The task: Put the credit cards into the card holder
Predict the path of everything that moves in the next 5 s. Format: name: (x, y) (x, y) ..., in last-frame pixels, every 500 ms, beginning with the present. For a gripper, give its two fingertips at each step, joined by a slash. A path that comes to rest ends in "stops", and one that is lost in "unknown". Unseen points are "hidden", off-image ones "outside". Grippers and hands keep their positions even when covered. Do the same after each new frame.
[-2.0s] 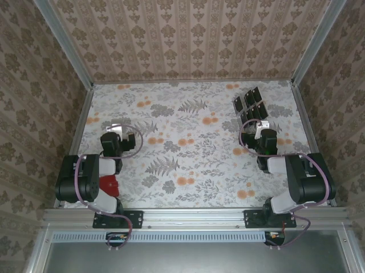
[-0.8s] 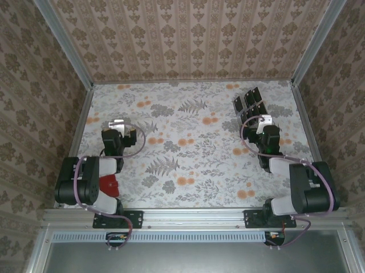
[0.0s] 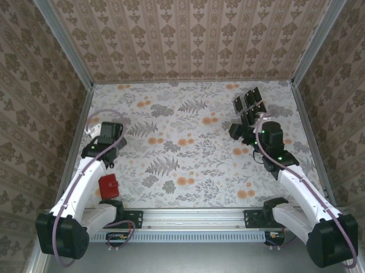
red card holder: (108, 187) (108, 187) (109, 187) (109, 187) (109, 187) (116, 181) (151, 159) (167, 153) (168, 153) (176, 153) (181, 152)
robot's left gripper: (96, 151)/(115, 138) (102, 175)/(119, 163) (99, 183)/(114, 168) (104, 183)/(117, 167) (107, 186)/(116, 170) (115, 178)/(123, 168) (155, 154)/(164, 145) (161, 136)/(174, 125) (153, 150)/(166, 141) (171, 156)/(184, 149) (157, 145)/(169, 135)
robot's right gripper: (232, 125)/(249, 129) (207, 135)/(223, 135) (202, 136)/(219, 134) (202, 132)/(221, 129) (203, 128)/(222, 124) (211, 123)/(231, 119) (218, 130)/(238, 127) (217, 138)/(234, 139) (209, 146)/(225, 149) (209, 147)/(228, 149) (202, 147)/(219, 145)

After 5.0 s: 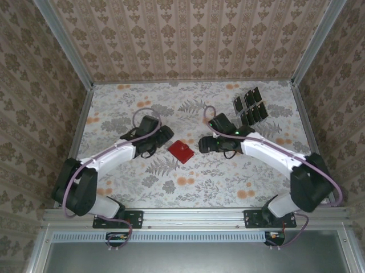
red card holder: (181, 152) (181, 152) (181, 152) (183, 150) (185, 148) (185, 146) (183, 145) (186, 145) (192, 147) (191, 149) (192, 151)
robot's left gripper: (158, 145)/(170, 135) (133, 147)/(144, 134) (133, 149)/(143, 136) (133, 150)/(144, 137) (133, 150)/(144, 136) (152, 146)/(162, 135) (166, 139)/(174, 129) (174, 138)/(176, 136) (176, 138)/(178, 136) (170, 140)/(178, 132) (176, 143)/(183, 137)
robot's right gripper: (203, 147)/(219, 145) (181, 151)/(190, 145) (179, 149)/(186, 143) (181, 149)/(186, 145) (185, 146)/(185, 146) (187, 140)/(187, 139) (186, 140)/(187, 140) (188, 140)/(188, 140) (202, 141)/(203, 141) (198, 139)/(198, 139) (199, 142)/(200, 142)

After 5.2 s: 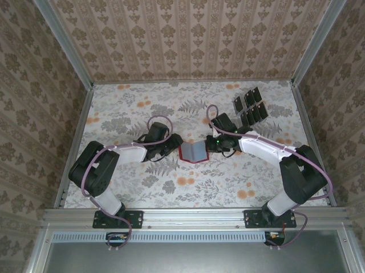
robot's left gripper: (174, 147)/(181, 141) (174, 147)/(181, 141) (171, 146)/(179, 140) (170, 145)/(179, 139) (167, 150)/(176, 144) (167, 150)/(175, 144) (162, 137)/(173, 134) (156, 138)/(170, 135) (154, 136)/(173, 133) (154, 141)/(174, 138) (153, 146)/(173, 144)
robot's right gripper: (207, 147)/(208, 147) (211, 151)/(219, 152) (205, 144)/(212, 145) (197, 149)/(203, 150) (199, 152)/(205, 153) (200, 153)/(206, 154) (198, 152)/(206, 153) (218, 117)/(229, 120) (244, 97)/(254, 103) (205, 132)/(215, 133) (194, 145)/(196, 145)

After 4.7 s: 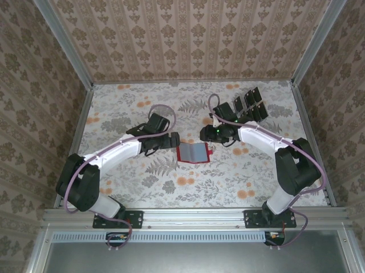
robot's left gripper: (156, 143)/(175, 141) (149, 148)/(169, 146) (146, 150)/(165, 146) (148, 148)/(168, 145) (156, 146)/(175, 145) (161, 146)/(180, 149) (156, 150)/(175, 154) (154, 145)/(173, 149) (151, 136)/(171, 136) stops
robot's right gripper: (202, 138)/(210, 138) (192, 151)/(192, 151) (184, 157)/(185, 157) (180, 156)/(183, 156) (187, 147)/(190, 148) (195, 155)/(197, 155) (196, 155)/(198, 155) (204, 122)/(212, 124) (231, 116)/(241, 116) (238, 120)/(247, 120) (239, 119)/(248, 119)

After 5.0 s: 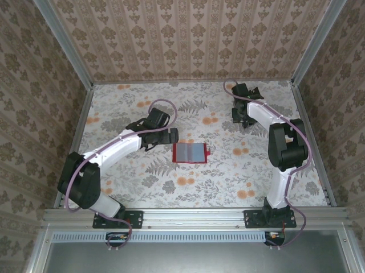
black credit card: (244, 120) (244, 120) (244, 120) (244, 120) (245, 119) (245, 115) (231, 122) (208, 136) (196, 146) (199, 149) (202, 152)
robot's left gripper: (154, 138)/(173, 136) (155, 139)/(174, 138) (155, 139)/(174, 138) (155, 139)/(174, 137) (155, 139)/(175, 138) (156, 139)/(175, 137) (153, 139)/(173, 137) (151, 142)/(170, 141) (151, 144)/(171, 143) (154, 145)/(174, 146) (162, 146)/(181, 150)
robot's right gripper: (239, 119)/(248, 118) (240, 119)/(249, 118) (240, 121)/(247, 120) (242, 119)/(246, 119) (243, 118)/(243, 118) (242, 118)/(243, 118) (242, 109)/(242, 109) (212, 129)/(213, 129) (197, 149)/(198, 149) (202, 150)/(202, 150) (206, 152)/(206, 152)

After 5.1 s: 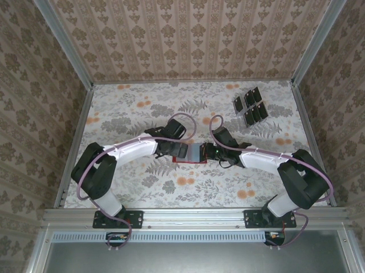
black credit card: (203, 152) (203, 152) (202, 151) (197, 149) (194, 149) (192, 150) stops
robot's left gripper: (162, 146)/(181, 151) (158, 148)/(177, 155) (156, 151)/(175, 156) stops
robot's right gripper: (206, 152)/(206, 152) (208, 152)/(208, 152) (208, 152)/(208, 152) (201, 148)/(202, 148) (195, 146)/(195, 147) (195, 149)/(196, 149) (197, 151)/(197, 151) (196, 152)/(196, 152) stops

